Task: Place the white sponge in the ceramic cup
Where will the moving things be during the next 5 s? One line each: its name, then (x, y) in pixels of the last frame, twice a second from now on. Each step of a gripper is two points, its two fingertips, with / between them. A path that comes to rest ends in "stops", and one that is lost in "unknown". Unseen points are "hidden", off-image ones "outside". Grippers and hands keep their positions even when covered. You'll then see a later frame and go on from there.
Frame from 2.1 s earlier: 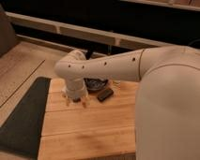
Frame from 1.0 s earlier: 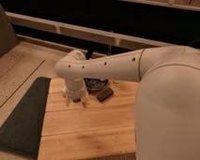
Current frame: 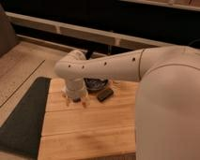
robot's right gripper: (69, 106)/(89, 104) (67, 100)/(86, 97) (65, 86)/(83, 82) (66, 86)/(84, 82) (68, 88)/(83, 81) (61, 91)/(76, 84) (60, 94)/(75, 87) (60, 94)/(75, 87) (58, 96)/(73, 88) (59, 100)/(74, 93) (62, 103)/(76, 96)

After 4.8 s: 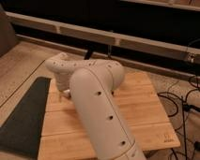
blue-gray sponge: hidden hidden hidden hidden hidden hidden hidden (65, 79) (70, 80) (75, 81) (86, 75)
robot's right gripper: (60, 102)/(75, 95) (63, 102)/(77, 95) (63, 102)/(77, 95) (67, 102)/(78, 97) (72, 101)/(74, 101) (71, 101)/(72, 100) (66, 92)/(67, 91) (59, 82)/(61, 81) (55, 82)/(57, 81) (65, 82)/(66, 82) (80, 68)/(82, 68)

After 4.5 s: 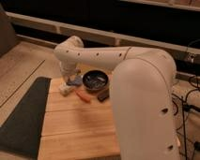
blue-gray sponge: (75, 81) (86, 75) (97, 69) (108, 63) (119, 56) (121, 58) (120, 63) (118, 67) (115, 67) (114, 67) (114, 68)
robot's right gripper: (65, 82)/(66, 82) (80, 68)/(82, 68) (96, 64)/(97, 64) (100, 62)/(102, 62) (114, 54)/(115, 54) (114, 56)/(115, 56) (114, 61)/(116, 61) (112, 65)/(114, 65) (110, 65)/(111, 65) (107, 64)/(109, 64) (107, 65)/(108, 65)

